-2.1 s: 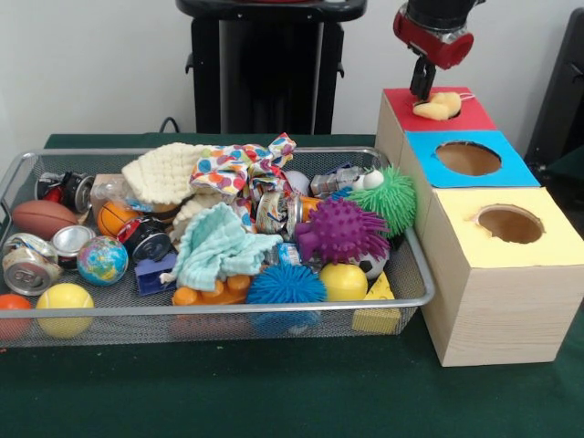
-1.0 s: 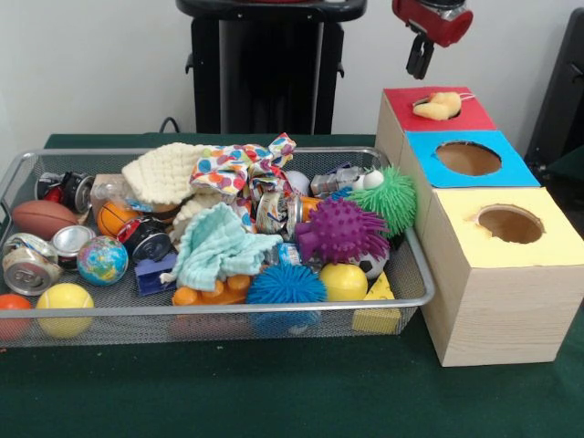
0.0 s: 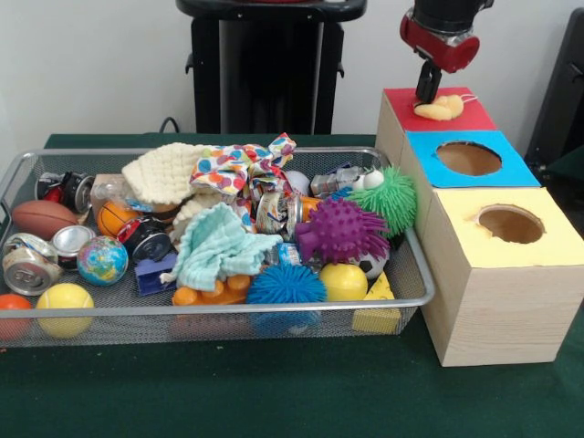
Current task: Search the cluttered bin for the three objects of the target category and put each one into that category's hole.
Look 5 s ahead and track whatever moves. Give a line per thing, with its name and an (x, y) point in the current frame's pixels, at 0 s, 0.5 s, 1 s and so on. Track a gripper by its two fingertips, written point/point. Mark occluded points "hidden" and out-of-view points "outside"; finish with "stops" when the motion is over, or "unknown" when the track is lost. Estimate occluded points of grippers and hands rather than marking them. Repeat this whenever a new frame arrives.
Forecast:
gripper: (420, 100)/(420, 100) (420, 101)/(420, 101) (420, 101)/(420, 101) (423, 87)/(423, 87) (425, 72)/(425, 72) (421, 89)/(421, 89) (420, 92)/(420, 92) (422, 93)/(422, 93) (435, 91)/(435, 91) (456, 88)/(456, 88) (439, 116)/(439, 116)

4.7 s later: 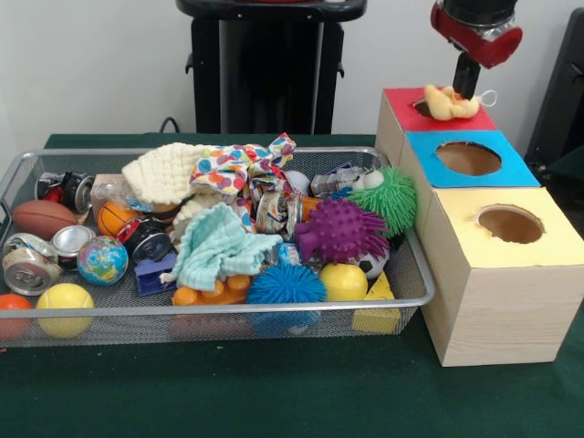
yellow plush duck: (451, 104) (438, 106) stops
gripper: (456, 96)/(456, 96) (429, 127)/(429, 127) (427, 133)/(427, 133) (435, 128)/(435, 128) (456, 94)/(456, 94) (416, 78)/(416, 78) (370, 89)/(370, 89) (397, 81)/(397, 81) (419, 64)/(419, 64) (422, 72)/(422, 72) (431, 90)/(431, 90)

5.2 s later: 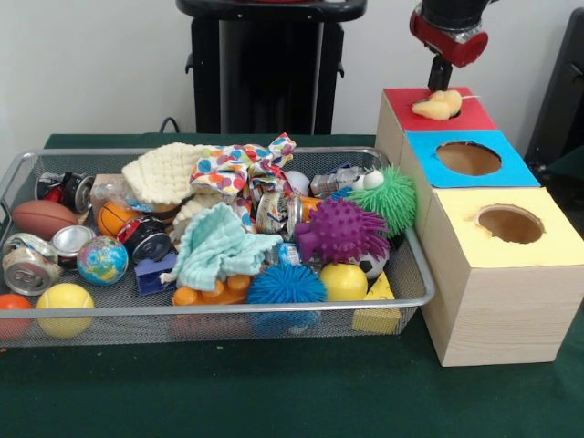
gripper: (432, 93)/(432, 93) (433, 94)/(433, 94) (434, 94)/(434, 94) (436, 95)/(436, 95) (440, 97)/(440, 97) (431, 104)/(431, 104) (411, 146)/(411, 146) (411, 149)/(411, 149) (409, 147)/(409, 147) (420, 106)/(420, 106) (433, 91)/(433, 91)

